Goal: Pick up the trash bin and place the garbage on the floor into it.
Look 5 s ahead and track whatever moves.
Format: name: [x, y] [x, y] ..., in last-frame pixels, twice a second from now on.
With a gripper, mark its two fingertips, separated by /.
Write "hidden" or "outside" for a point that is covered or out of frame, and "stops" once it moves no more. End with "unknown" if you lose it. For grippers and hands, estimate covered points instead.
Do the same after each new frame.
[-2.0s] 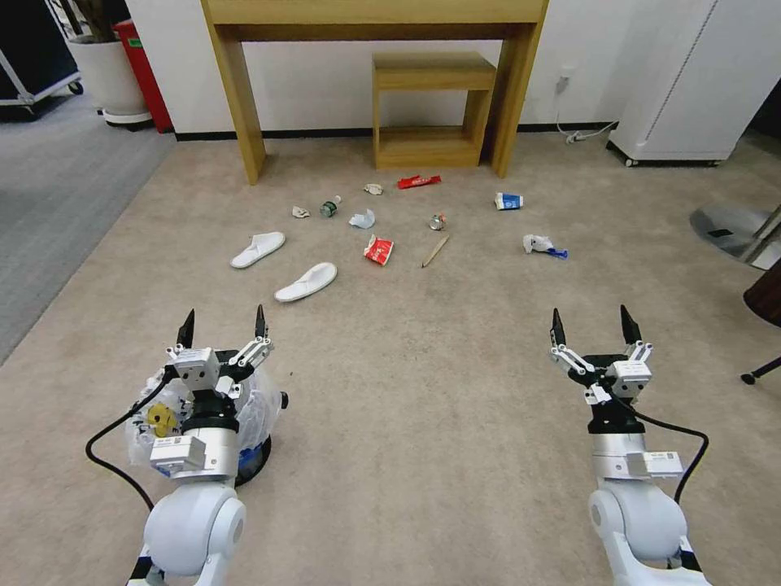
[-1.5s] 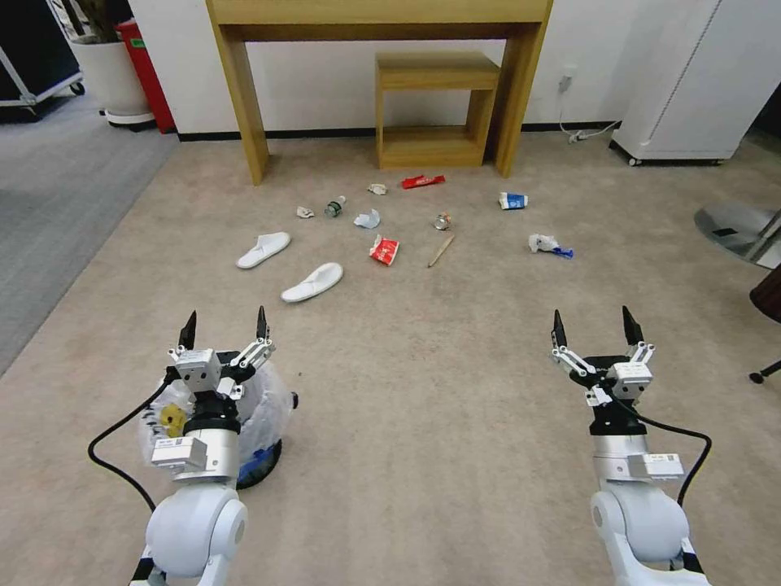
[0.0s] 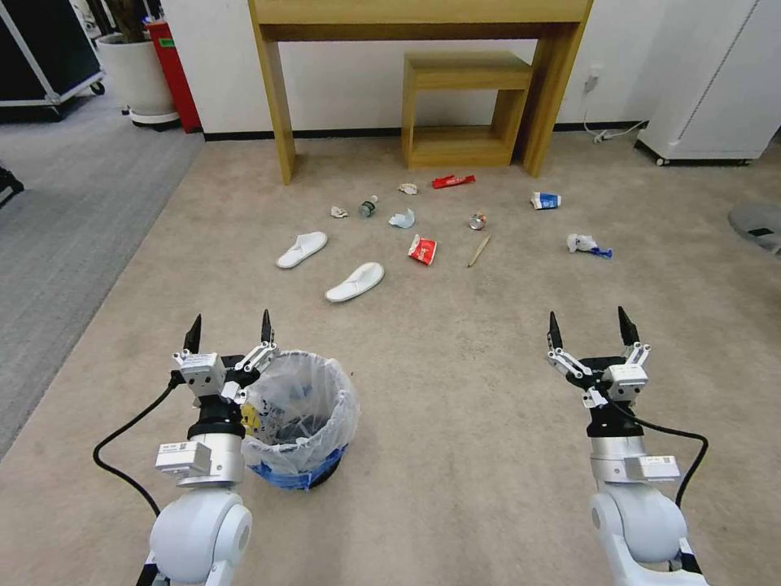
trash bin with plastic liner: [293, 420] [297, 427] [298, 447] [292, 499] [290, 507] stops
white slipper: [355, 282] [358, 285] [360, 293] [359, 313] stops
robot's left gripper: [203, 321]/[268, 315] [201, 321]/[265, 314] [205, 323]/[269, 316] [206, 322]/[271, 315] [209, 323]/[274, 316] [206, 326]/[270, 320] [162, 338]/[231, 333] [227, 452]/[287, 442] [202, 481]/[263, 470] [198, 505]/[256, 494] [210, 503]/[253, 494]
robot's right gripper: [624, 310]/[555, 315] [622, 310]/[553, 315] [621, 312]/[553, 317] [622, 311]/[553, 316] [628, 312]/[558, 317] [638, 314]/[567, 319] [639, 314]/[569, 318] [640, 315]/[570, 319] [646, 314]/[575, 319] [654, 315]/[581, 319] [654, 314]/[581, 317]

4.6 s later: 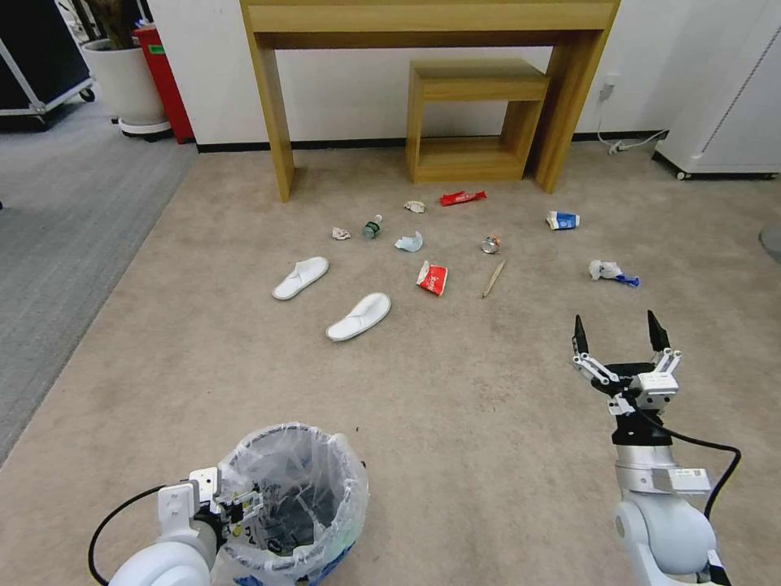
trash bin with plastic liner: [290, 507] [288, 509] [299, 508] [297, 492] [296, 471] [290, 444] [288, 437] [287, 439] [289, 442] stops
white slipper: [359, 317] [359, 317] [359, 317] [359, 317] [359, 317] [359, 317] [359, 317] [359, 319] [358, 338] [356, 374] [355, 388]
robot's left gripper: [199, 504]/[257, 493] [218, 502]/[251, 495] [239, 496]/[243, 495] [232, 479]/[232, 479] [240, 459]/[240, 459] [232, 436]/[232, 436] [231, 429]/[231, 428] [227, 430]/[227, 430] [233, 436]/[233, 436] [237, 438]/[237, 438] [239, 440]/[239, 440]
robot's right gripper: [654, 315]/[581, 319] [657, 311]/[584, 315] [658, 309]/[585, 311] [653, 311]/[580, 313] [644, 313]/[573, 315] [645, 318]/[573, 318] [633, 331]/[563, 330] [614, 332]/[547, 332] [606, 332]/[541, 332] stops

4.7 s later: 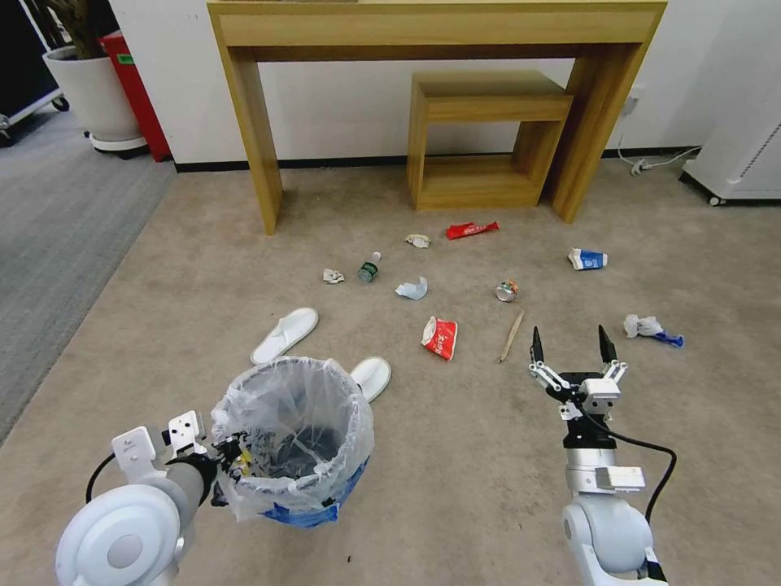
trash bin with plastic liner: [294, 441] [295, 444] [297, 448] [299, 450] [301, 453] [303, 455] [305, 456] stops
white slipper: [355, 389] [356, 388] [356, 386] [365, 386] [373, 387] [380, 387] [383, 387] [387, 387] [396, 387] [412, 388] [424, 393]
robot's left gripper: [237, 438]/[237, 438] [241, 442]/[241, 442] [240, 442]/[241, 442] [243, 443]/[244, 443] [247, 447]/[247, 447] [246, 450]/[247, 450] [244, 448]/[245, 448] [249, 453]/[249, 453] stops

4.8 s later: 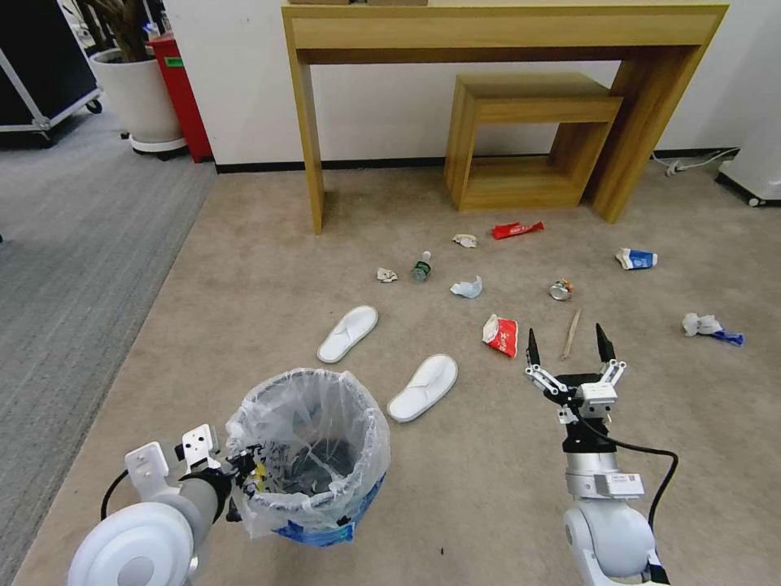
trash bin with plastic liner: [310, 455] [311, 457] [313, 459] [314, 460] [315, 462] [316, 463] [317, 463] [317, 463] [311, 457] [285, 464] [264, 474]
white slipper: [423, 388] [425, 401] [426, 414] [428, 429] [430, 447] [432, 466] [434, 491] [436, 516] stops
robot's left gripper: [252, 451]/[252, 451] [255, 454]/[256, 454] [257, 455]/[257, 455] [257, 454]/[258, 454] [258, 455]/[259, 455] [259, 457]/[259, 456] [261, 458]/[261, 458] [261, 458]/[261, 457] [258, 453]/[259, 453] [227, 455]/[228, 455] [201, 474]/[201, 474]
robot's right gripper: [600, 328]/[534, 332] [601, 330]/[534, 334] [600, 331]/[534, 336] [600, 330]/[533, 335] [600, 330]/[533, 335] [599, 329]/[533, 335] [597, 331]/[531, 336] [593, 331]/[528, 336] [601, 325]/[536, 327] [591, 346]/[537, 337] [563, 391]/[516, 374]

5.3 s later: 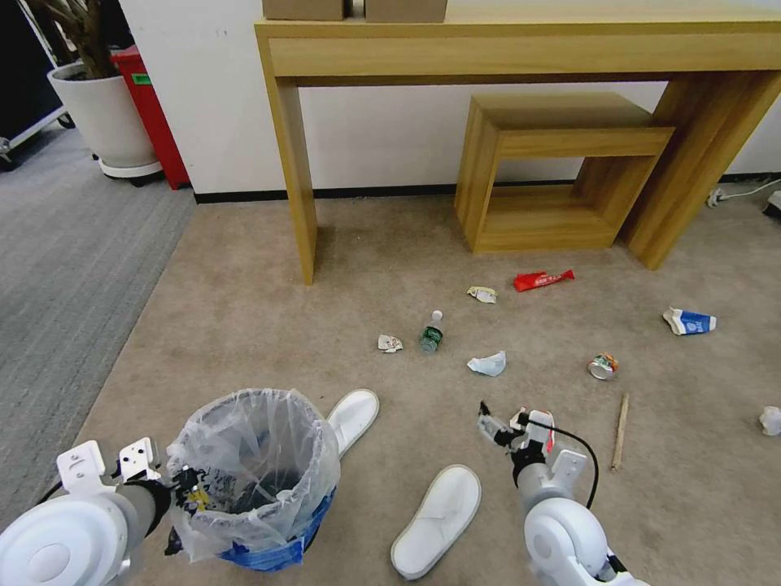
trash bin with plastic liner: [255, 479] [270, 481] [276, 494] [281, 499] [286, 503] [290, 503] [295, 502] [299, 499] [300, 496] [305, 492] [309, 490]
white slipper: [437, 521] [437, 521] [437, 521] [437, 521] [437, 521] [437, 522] [438, 524] [438, 518] [450, 490] [447, 350] [394, 350]
robot's left gripper: [194, 476]/[194, 476] [210, 479]/[210, 479] [218, 492]/[218, 491] [224, 500]/[224, 500] [229, 503]/[229, 503] [233, 502]/[233, 502] [238, 499]/[238, 499] [241, 496]/[241, 496] [241, 491]/[241, 491] [247, 488]/[247, 488] [255, 482]/[255, 482]
robot's right gripper: [531, 416]/[486, 399] [519, 439]/[474, 429] [500, 476]/[456, 463] [490, 495]/[447, 479] [479, 514]/[437, 495] [472, 517]/[430, 498] [474, 512]/[443, 498] [466, 502]/[457, 498] [465, 468]/[465, 468] [481, 325]/[481, 325] [411, 319]/[411, 319]

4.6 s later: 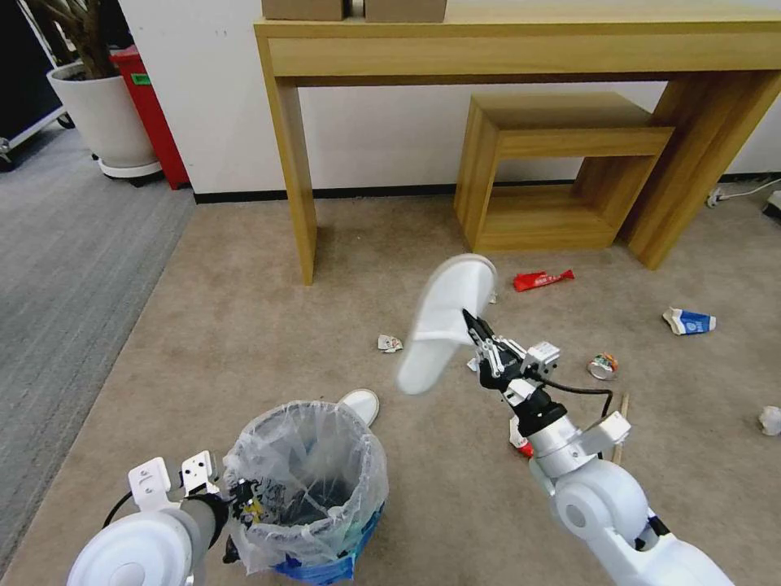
trash bin with plastic liner: [306, 491] [310, 490] [314, 490] [314, 490] [309, 487] [309, 484] [324, 484] [346, 476] [352, 478] [354, 487] [357, 495]
white slipper: [447, 322] [381, 356] [316, 391] [320, 448] [315, 472] [315, 469] [331, 469] [353, 458] [359, 460] [360, 471] [363, 478]
robot's left gripper: [248, 487]/[248, 487] [257, 483]/[257, 483] [256, 487]/[256, 487] [255, 487]/[255, 487] [252, 487]/[252, 487] [251, 485]/[251, 484] [261, 483]/[261, 482] [285, 466]/[286, 466] [294, 468]/[294, 468] [297, 478]/[297, 478] [300, 484]/[300, 484]
robot's right gripper: [472, 314]/[472, 314] [395, 324]/[395, 324] [337, 363]/[337, 363] [333, 377]/[325, 384] [405, 310]/[375, 321] [543, 277]/[503, 273] [621, 300]/[571, 288] [640, 306]/[587, 295] [667, 327]/[610, 313] [617, 395]/[572, 377] [570, 419]/[528, 402]

